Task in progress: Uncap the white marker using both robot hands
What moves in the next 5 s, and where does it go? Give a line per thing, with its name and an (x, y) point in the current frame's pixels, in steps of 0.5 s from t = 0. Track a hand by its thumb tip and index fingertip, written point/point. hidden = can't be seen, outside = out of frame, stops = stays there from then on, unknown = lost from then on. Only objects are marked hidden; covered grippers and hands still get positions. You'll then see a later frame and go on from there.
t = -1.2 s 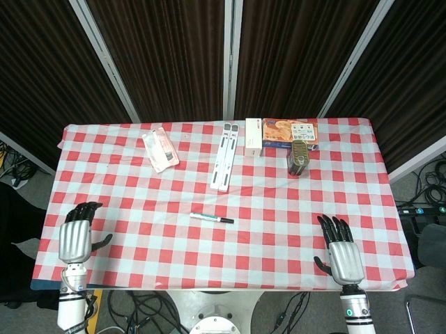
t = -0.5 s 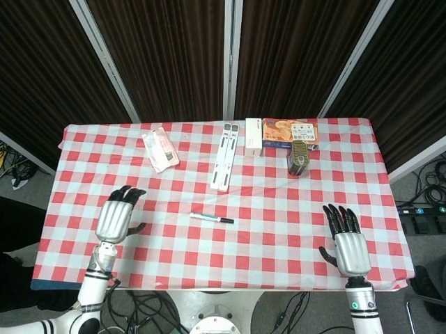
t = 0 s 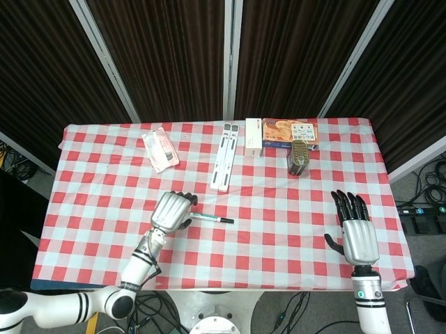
white marker: (207, 217) (207, 217) (207, 217) (207, 217) (208, 217) (216, 214) (224, 213) stops
black marker cap: (227, 221) (227, 221) (227, 221) (227, 221) (228, 219) (236, 214) (245, 212) stops
left robot hand: (191, 220)/(196, 203) (202, 221)/(210, 202) (203, 220)/(212, 202) (203, 219)/(209, 206) (204, 219)/(210, 207) (210, 217)/(217, 204) (217, 217)/(224, 203) stops
right robot hand: (325, 235)/(332, 192) (325, 235)/(332, 191) (323, 237)/(330, 193) (321, 239)/(326, 196) (321, 239)/(326, 196) (305, 233)/(304, 200) (275, 225)/(272, 206) (256, 220)/(253, 207) (250, 218)/(246, 206) (246, 216)/(242, 207) (245, 215)/(242, 207)

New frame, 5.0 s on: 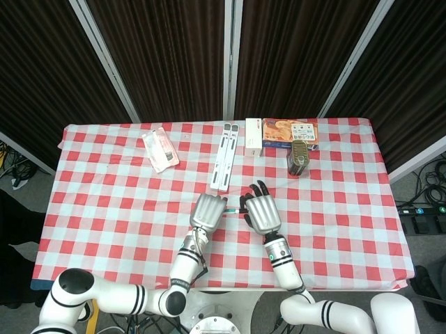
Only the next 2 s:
white marker: (225, 212) (225, 212) (213, 212) (195, 214) (191, 214)
black marker cap: (246, 211) (246, 211) (259, 210) (274, 213) (276, 215)
left robot hand: (220, 216)/(226, 202) (220, 216)/(225, 202) (205, 216)/(210, 202) (189, 220)/(193, 202) (185, 223)/(191, 200)
right robot hand: (245, 215)/(242, 207) (245, 214)/(242, 208) (257, 213)/(255, 208) (272, 219)/(270, 207) (275, 224)/(270, 204)

